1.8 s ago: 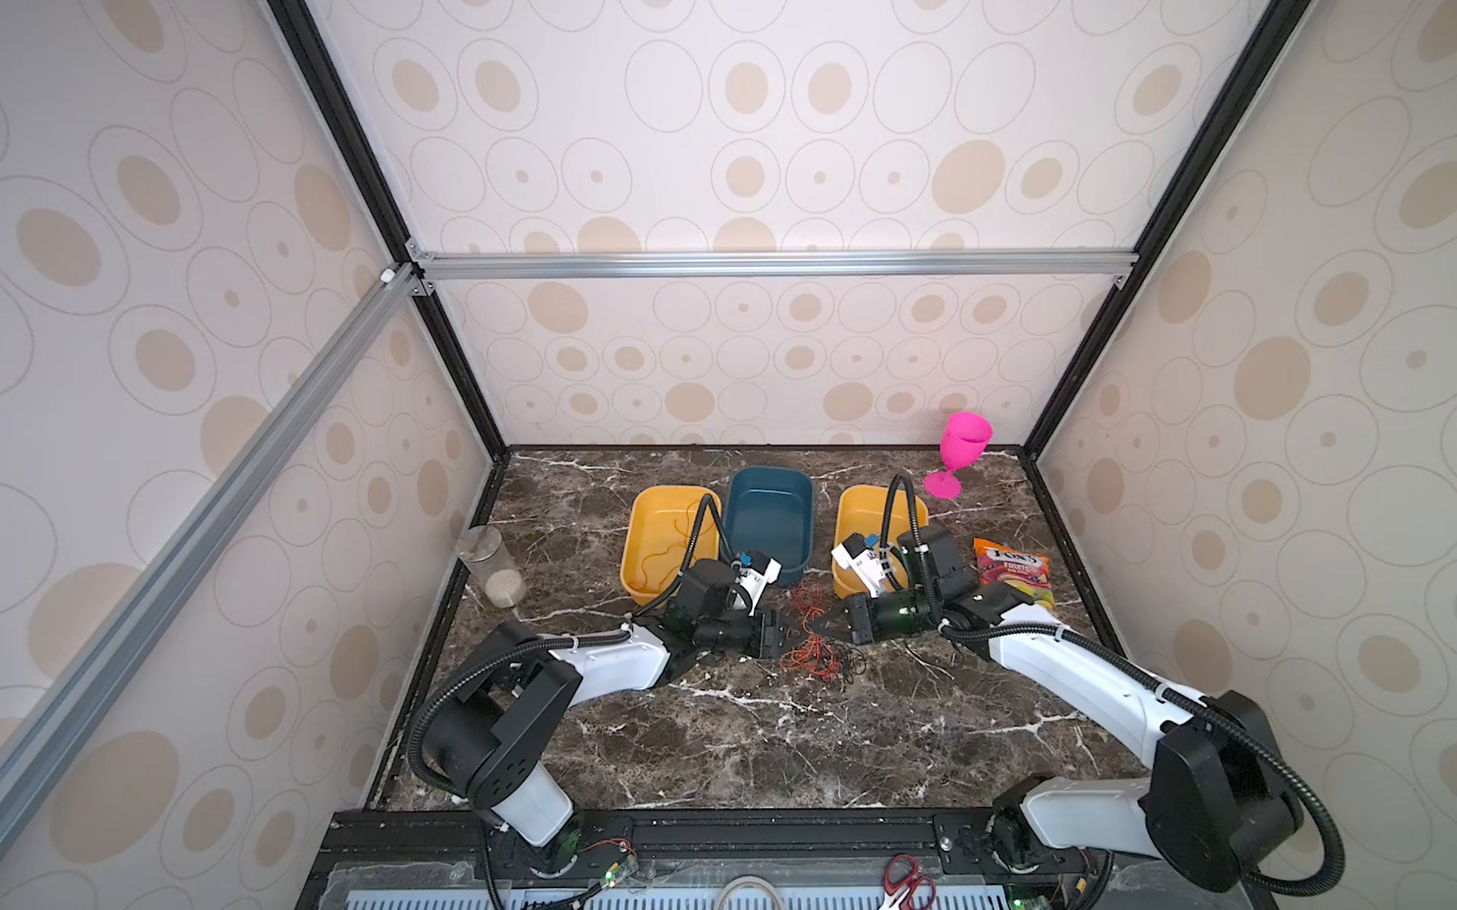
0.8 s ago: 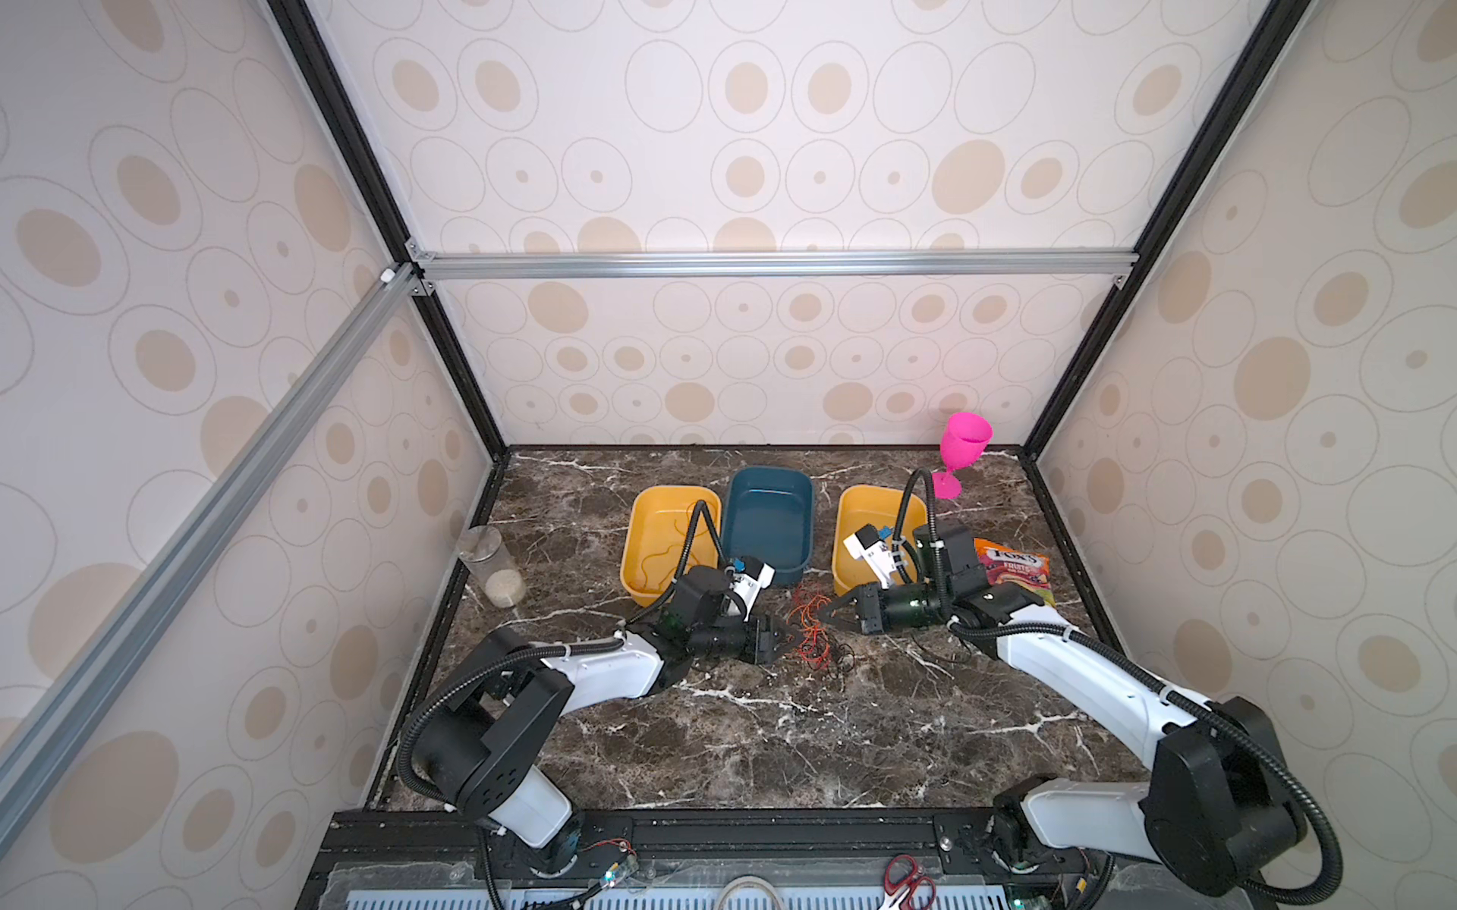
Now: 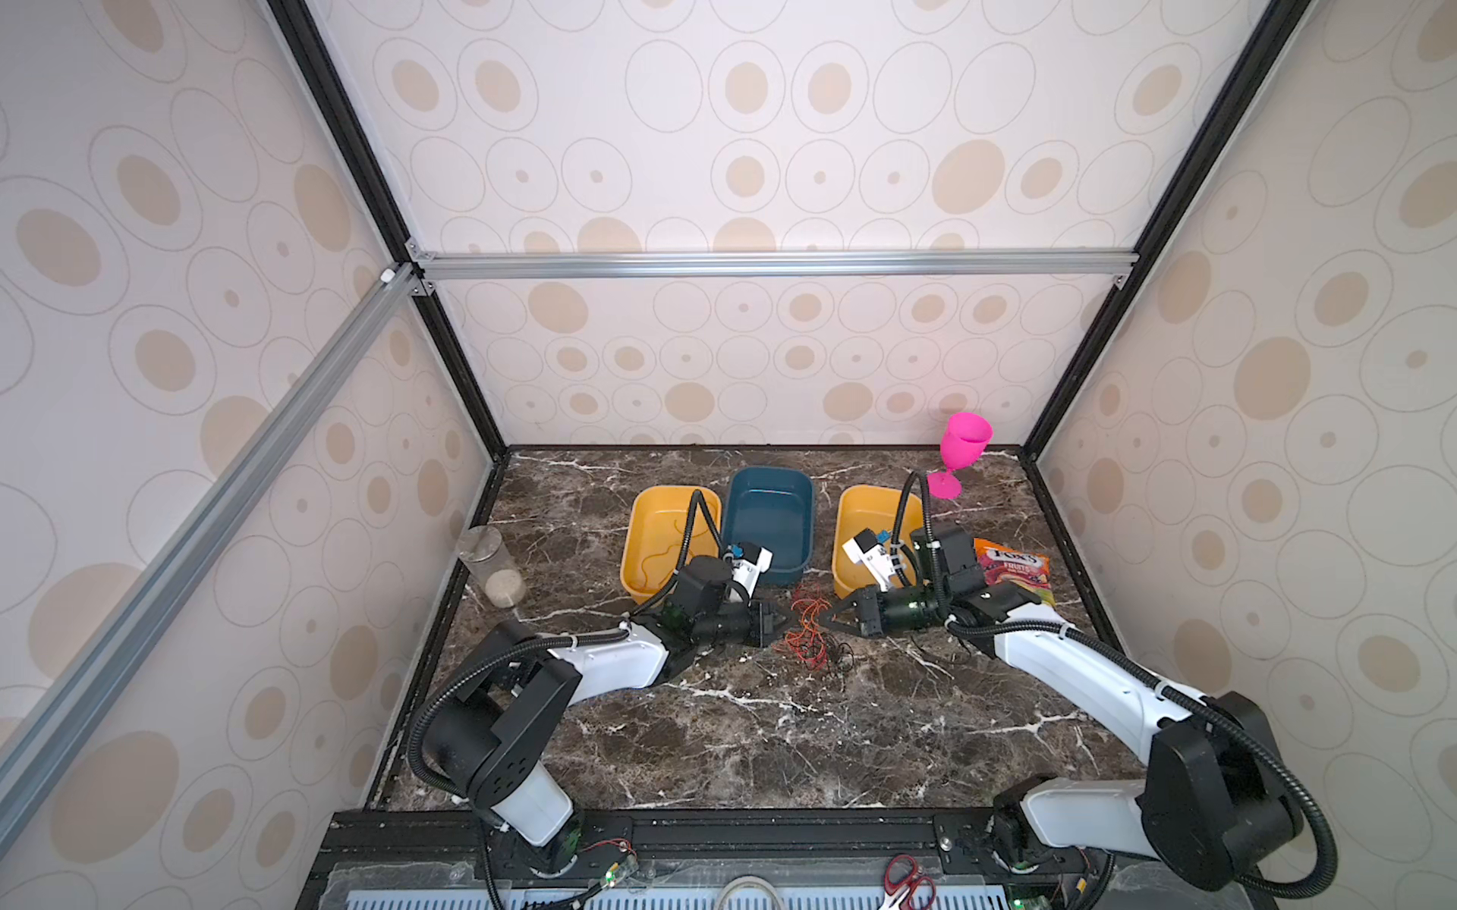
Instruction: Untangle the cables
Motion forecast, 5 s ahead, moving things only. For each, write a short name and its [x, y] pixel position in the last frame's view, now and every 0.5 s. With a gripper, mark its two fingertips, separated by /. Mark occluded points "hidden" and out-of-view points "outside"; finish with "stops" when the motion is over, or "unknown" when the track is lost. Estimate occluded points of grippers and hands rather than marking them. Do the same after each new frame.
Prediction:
red cable: [806, 644] [806, 649] [806, 653] [806, 653] [806, 655] [803, 657] [794, 660] [783, 664] [781, 664] [794, 659] [815, 646]
black cable: [817, 653] [818, 655] [820, 657] [820, 657] [818, 659] [812, 661] [801, 663] [788, 664] [779, 664] stops
robot's left gripper: [796, 617]/[797, 617] [783, 601]/[784, 601] [767, 591]/[768, 591] [767, 613]/[774, 613] [761, 633]/[774, 634] [741, 647]/[754, 646] [744, 644]/[757, 644] [748, 638]/[763, 637] [754, 634]/[754, 634] [738, 636]/[739, 636] [711, 638]/[712, 637]
robot's right gripper: [819, 619]/[819, 619] [841, 629]/[842, 629] [842, 632]/[860, 633] [825, 623]/[841, 622] [786, 634]/[802, 631] [780, 645]/[783, 645] [779, 631]/[779, 631] [770, 643]/[771, 643] [769, 643]/[769, 643] [799, 633]/[799, 633] [837, 636]/[838, 636]

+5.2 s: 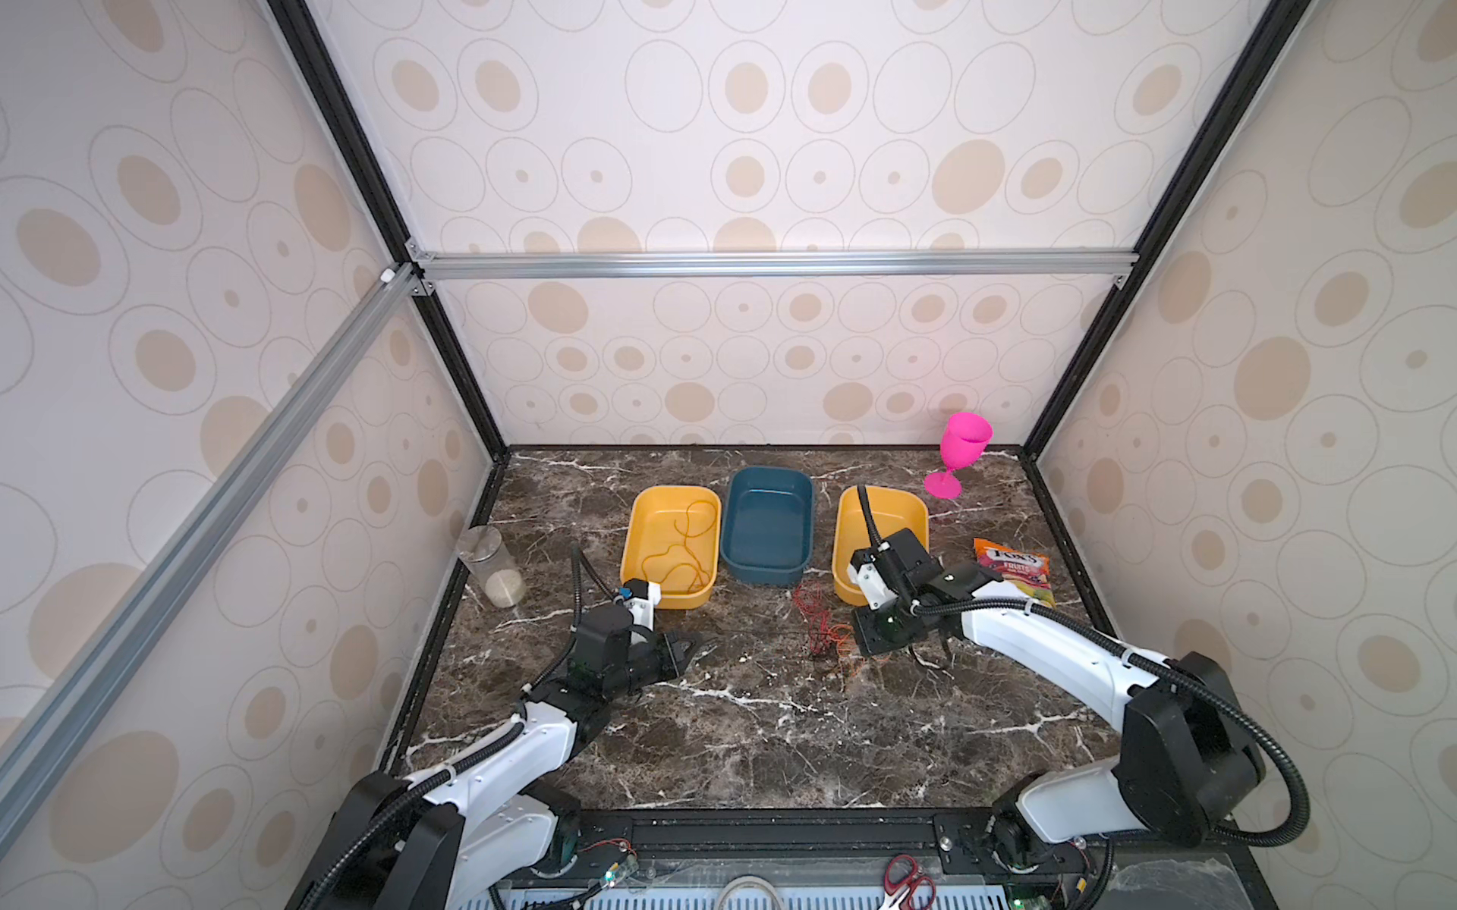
red cable: [824, 639] [835, 644] [813, 651] [793, 637] [786, 633] [790, 645] [779, 648] [772, 648] [766, 647] [758, 644] [747, 644]
orange cable: [833, 646] [842, 653] [824, 662] [804, 651] [798, 644] [795, 654] [788, 655] [783, 655] [779, 653] [779, 653] [793, 653]
black cable: [769, 655] [774, 657] [769, 664] [769, 661] [769, 656] [767, 660] [759, 660] [750, 662] [741, 664] [731, 666] [718, 670]
robot's left gripper: [699, 639]/[700, 639] [686, 653]/[689, 652] [710, 631]/[732, 631] [761, 644]/[782, 653] [778, 640]/[779, 640] [773, 648]/[774, 648] [759, 650]/[760, 650] [749, 654]/[750, 654] [743, 664]/[744, 663] [735, 662]/[736, 662] [719, 658]/[719, 658]
robot's right gripper: [856, 638]/[857, 637] [853, 639]/[853, 639] [819, 639]/[820, 639] [800, 629]/[800, 629] [795, 627]/[800, 625] [811, 639]/[817, 638] [833, 644]/[845, 643] [782, 675]/[799, 673] [775, 672]/[791, 671] [799, 668]/[799, 668] [845, 658]/[845, 658]

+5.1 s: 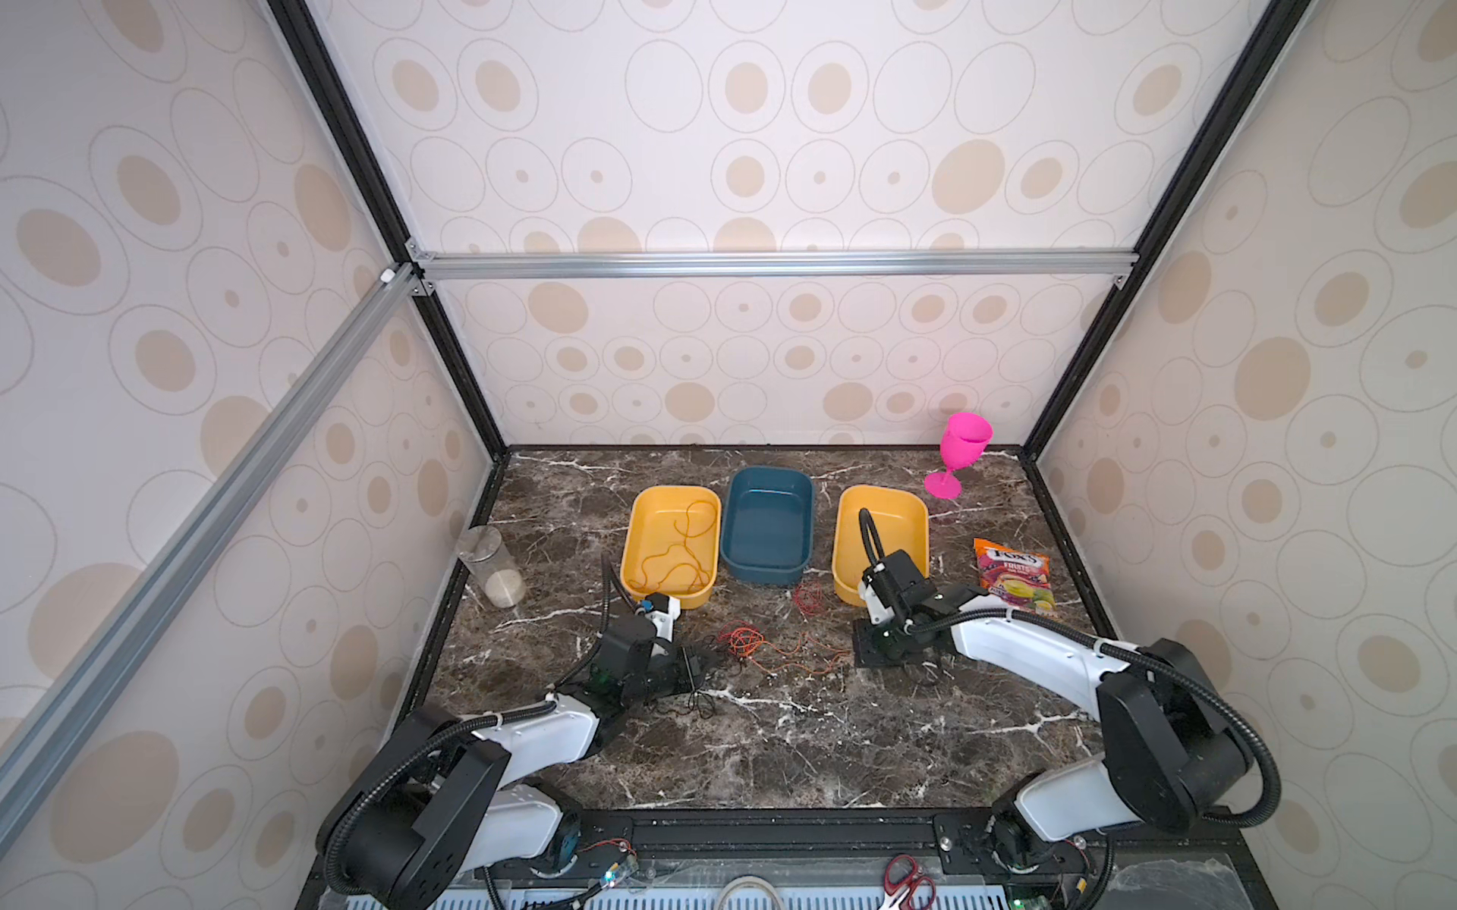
orange cable: [797, 653] [818, 655] stops
robot's left gripper: [714, 657]/[715, 657] [694, 659]/[694, 658] [696, 663]/[697, 662] [693, 663]/[698, 662] [692, 637]/[712, 635] [739, 644]/[760, 647] [751, 656]/[772, 660] [744, 662]/[765, 665] [737, 663]/[758, 666] [729, 660]/[751, 662] [730, 650]/[752, 651]
robot's right gripper: [856, 654]/[857, 654] [902, 648]/[902, 648] [870, 657]/[871, 657] [860, 657]/[881, 657] [848, 646]/[879, 646] [833, 644]/[856, 649] [826, 643]/[842, 646] [827, 644]/[836, 644] [863, 653]/[863, 653] [950, 648]/[950, 648] [946, 662]/[961, 665]

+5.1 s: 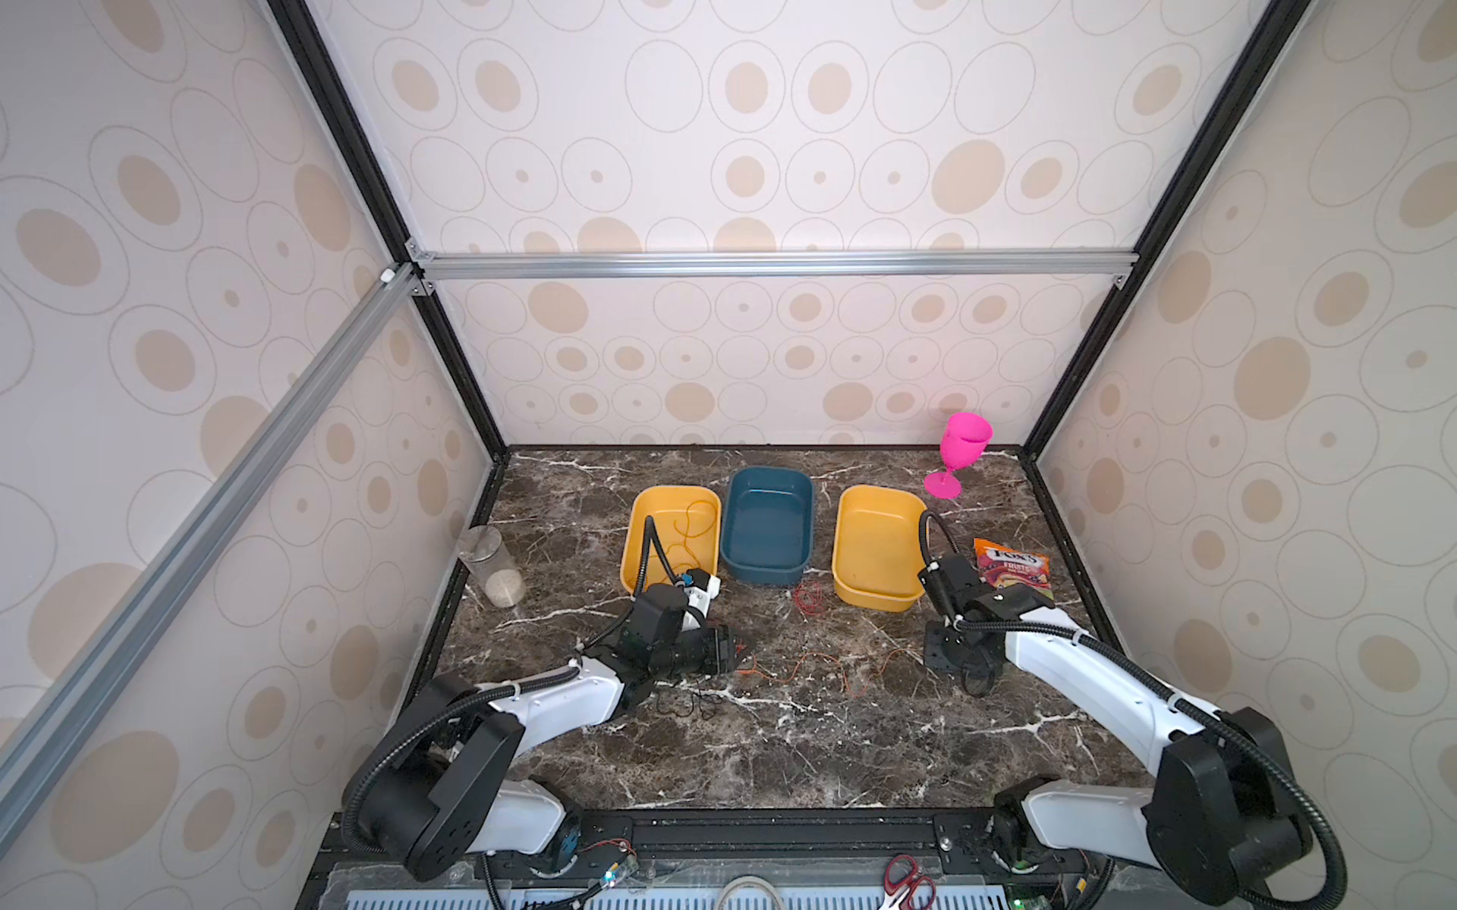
robot's left gripper: [732, 642]/[754, 642] [709, 634]/[733, 633] [704, 652]/[725, 652] [702, 650]/[716, 650] [700, 648]/[717, 648] [699, 642]/[721, 642] [696, 648]/[719, 648] [695, 650]/[715, 650] stops
robot's right gripper: [941, 660]/[958, 663] [914, 631]/[952, 640] [944, 632]/[989, 644] [987, 656]/[1031, 676] [855, 639]/[887, 637] [753, 668]/[773, 654] [727, 680]/[742, 666] [731, 680]/[733, 679] [756, 677]/[756, 677] [831, 641]/[831, 641] [831, 646]/[831, 646]

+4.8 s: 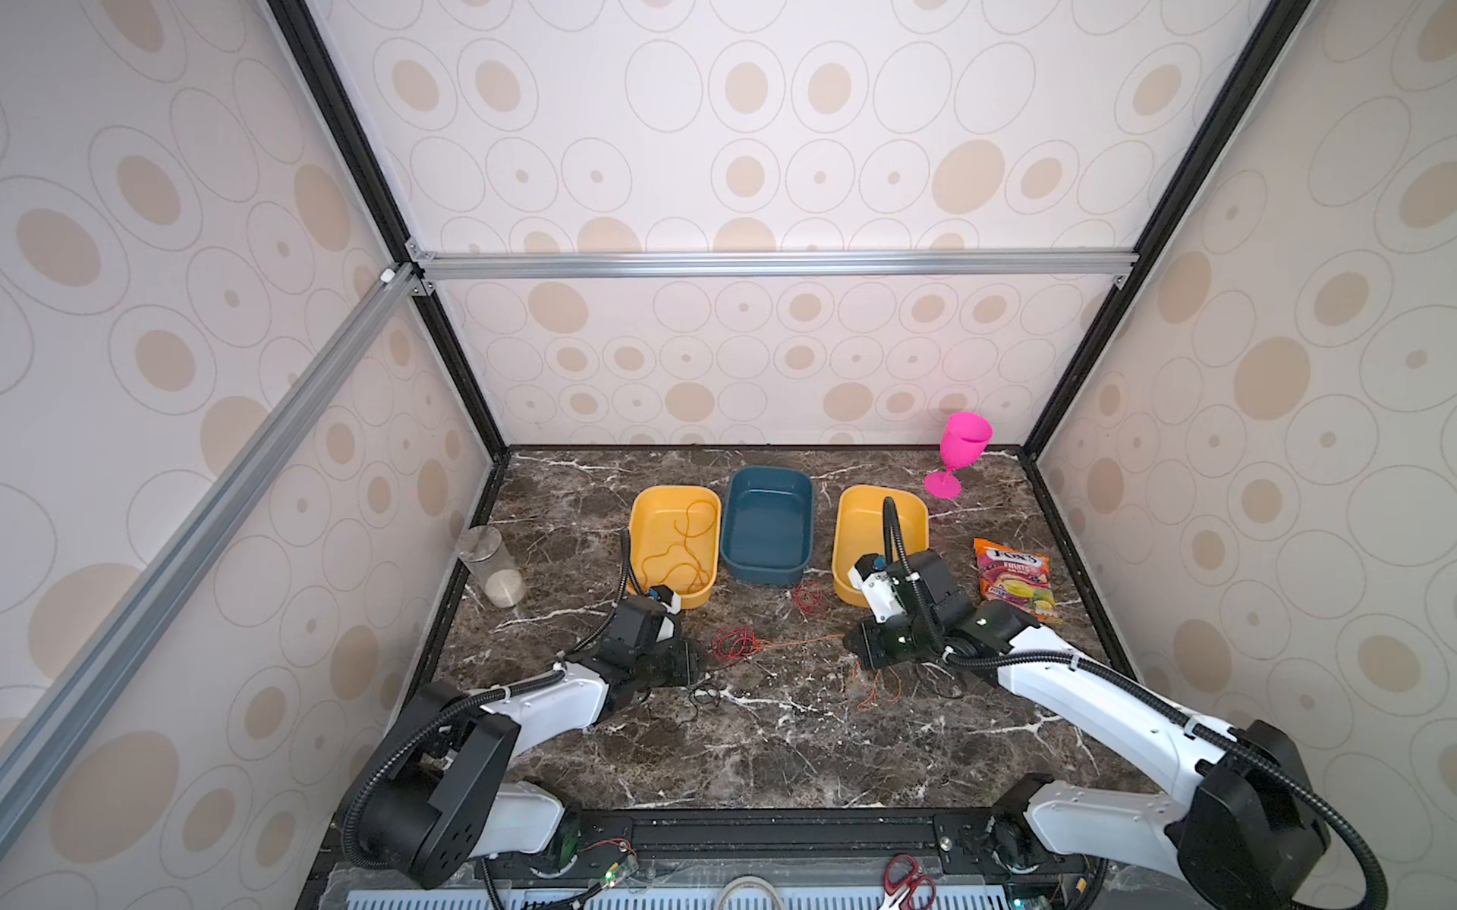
red cable: [733, 646] [735, 653] [735, 657] [734, 659] [722, 646] [705, 623] [714, 632] [730, 649] [725, 658] stops
orange cable: [840, 664] [838, 680] [838, 685] [836, 683] [831, 678] [823, 670] [853, 674] [884, 679] [884, 685] [876, 689] [869, 689]
robot's left gripper: [685, 658]/[705, 657] [709, 631]/[731, 632] [718, 643]/[740, 645] [735, 656]/[738, 656] [728, 631]/[729, 631] [686, 601]/[687, 601] [666, 600]/[667, 599] [639, 612]/[641, 611] [641, 658]/[665, 652] [676, 616]/[709, 616] [710, 638]/[735, 644]
robot's right gripper: [843, 641]/[844, 641] [806, 656]/[806, 656] [795, 670]/[796, 670] [793, 676]/[793, 676] [805, 675]/[805, 675] [824, 671]/[824, 671] [871, 673]/[871, 673] [917, 680]/[917, 680] [882, 679]/[883, 679] [853, 682]/[864, 679] [790, 657]/[811, 652]

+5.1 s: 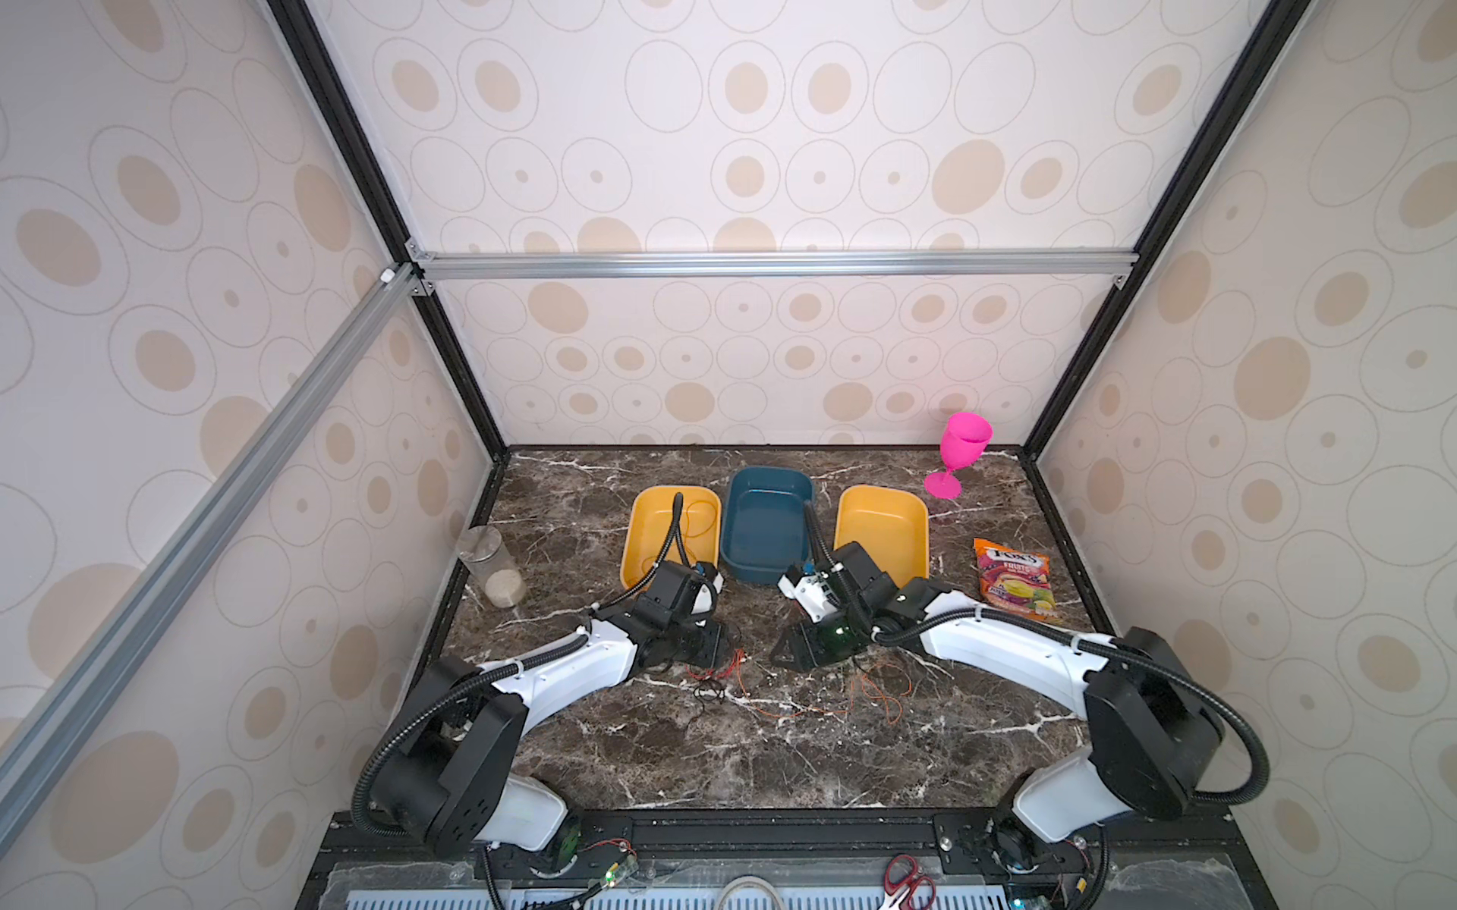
red cable: [722, 669] [718, 678] [719, 679] [719, 675] [718, 667] [717, 662] [731, 657] [721, 649] [673, 652] stops
orange cable: [867, 689] [854, 695] [846, 698] [842, 698] [840, 697] [845, 693] [871, 683] [917, 672] [935, 667] [916, 662] [856, 646]
black cable: [699, 676] [699, 681] [701, 682] [699, 680] [698, 676] [697, 672] [695, 669] [678, 667] [657, 668] stops
robot's left gripper: [710, 641]/[734, 647] [721, 655]/[727, 657] [723, 663]/[724, 663] [721, 647]/[722, 647] [708, 640]/[709, 640] [688, 642]/[690, 642] [671, 644]/[672, 643] [639, 645]/[641, 645] [622, 651]/[623, 650] [646, 650]/[650, 648] [662, 636]/[693, 633]
robot's right gripper: [768, 658]/[789, 652] [719, 670]/[739, 670] [709, 680]/[722, 680] [711, 686]/[724, 686] [705, 698]/[714, 697] [734, 696]/[734, 696] [822, 653]/[822, 653] [909, 637]/[909, 637] [939, 636]/[939, 636] [883, 596]/[883, 596] [815, 571]/[815, 571]

